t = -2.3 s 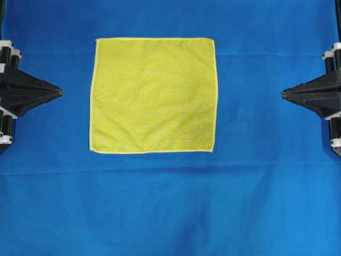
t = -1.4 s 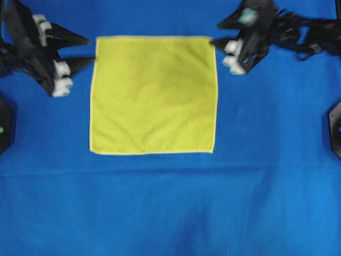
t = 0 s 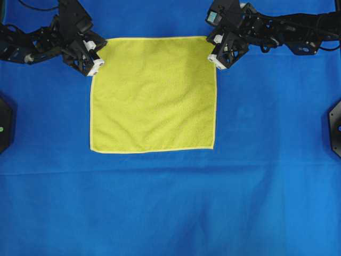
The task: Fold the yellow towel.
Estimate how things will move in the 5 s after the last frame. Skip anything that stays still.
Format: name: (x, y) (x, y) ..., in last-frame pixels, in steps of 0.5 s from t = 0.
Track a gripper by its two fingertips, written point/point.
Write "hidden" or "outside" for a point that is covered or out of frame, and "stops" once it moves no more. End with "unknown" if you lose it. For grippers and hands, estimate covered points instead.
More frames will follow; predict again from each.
yellow towel: (154, 95) (155, 91) (155, 95) (152, 115) (152, 120) (151, 122) (152, 122) stops
robot's left gripper: (106, 40)/(108, 43) (107, 33)/(109, 36) (103, 53)/(105, 56) (96, 110)/(97, 114) (92, 139)/(92, 143) (95, 138)/(95, 148) (94, 141)/(93, 169) (98, 100)/(102, 128) (97, 88)/(103, 113) (97, 91)/(102, 114) (96, 99)/(97, 103)
robot's right gripper: (207, 42)/(212, 34) (208, 35)/(214, 27) (207, 49)/(212, 40) (207, 104)/(210, 95) (209, 127)/(211, 117) (207, 134)/(211, 116) (210, 159)/(213, 129) (206, 114)/(215, 86) (206, 105)/(216, 80) (207, 106)/(217, 82) (210, 101)/(213, 92)

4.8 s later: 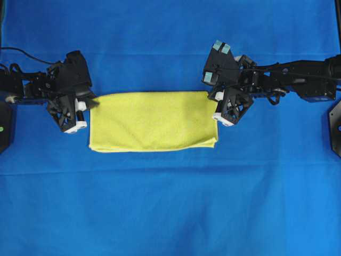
yellow towel: (153, 121) (154, 119) (160, 100) (173, 88) (192, 82) (199, 83) (229, 87) (229, 97) (212, 103) (198, 105) (189, 105)
robot's left gripper: (97, 99)/(98, 106) (97, 96)/(98, 101) (95, 88)/(96, 93) (111, 112)/(111, 117) (170, 143)/(169, 149) (207, 150)/(206, 155) (235, 155)/(234, 161) (231, 163)/(230, 168) (183, 162)/(183, 167) (180, 165)/(179, 170) (180, 151)/(175, 187)
robot's right gripper: (210, 101)/(213, 92) (213, 99)/(216, 90) (217, 82)/(221, 72) (224, 54)/(229, 45) (210, 19)/(216, 11) (196, 9)/(203, 0) (228, 15)/(234, 7) (238, 29)/(244, 21) (186, 35)/(191, 26) (180, 38)/(185, 29) (178, 48)/(192, 22)

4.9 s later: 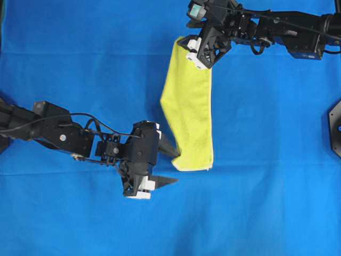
yellow towel: (190, 105) (187, 105) (184, 106) (181, 106) stops
robot's left gripper: (181, 155)/(177, 184) (156, 144)/(150, 180) (126, 116)/(122, 154) (118, 96)/(116, 133) (121, 93)/(120, 130) (157, 43)/(166, 77) (159, 34)/(171, 61) (154, 36)/(166, 60) (155, 42)/(162, 57) (160, 53)/(161, 57) (160, 48)/(162, 53)
robot's right gripper: (177, 46)/(191, 20) (189, 46)/(204, 18) (227, 74)/(238, 43) (239, 85)/(248, 53) (238, 84)/(247, 52) (219, 59)/(233, 31) (203, 61)/(216, 36) (202, 65)/(215, 41) (203, 64)/(210, 52) (203, 64)/(207, 55) (202, 56)/(207, 47)

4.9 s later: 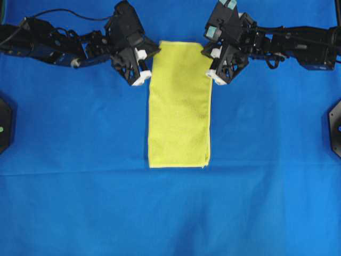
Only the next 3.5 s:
yellow towel: (180, 105) (180, 109) (179, 132) (178, 136) stops
robot's left gripper: (160, 47)/(162, 52) (159, 63)/(160, 67) (155, 126)/(154, 131) (151, 149)/(150, 154) (154, 150)/(153, 156) (152, 143)/(149, 171) (137, 161)/(129, 192) (96, 144)/(84, 178)
robot's right gripper: (202, 56)/(207, 47) (204, 68)/(208, 58) (205, 129)/(207, 117) (205, 149)/(206, 138) (201, 154)/(203, 137) (203, 171)/(204, 140) (224, 175)/(221, 140) (265, 137)/(262, 100)

